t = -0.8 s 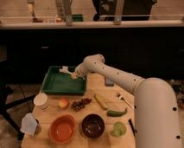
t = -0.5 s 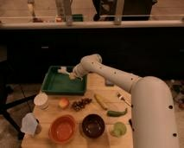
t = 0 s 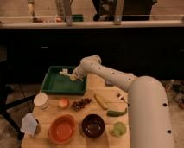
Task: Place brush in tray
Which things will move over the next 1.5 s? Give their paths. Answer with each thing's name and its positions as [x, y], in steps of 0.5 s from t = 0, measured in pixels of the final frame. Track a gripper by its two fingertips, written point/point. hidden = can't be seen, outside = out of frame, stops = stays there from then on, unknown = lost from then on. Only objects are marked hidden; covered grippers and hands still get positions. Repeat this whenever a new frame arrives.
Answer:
robot's right gripper: [71, 78]/[72, 77] [71, 79]/[73, 78] [68, 81]/[75, 77] [66, 82]/[78, 75]

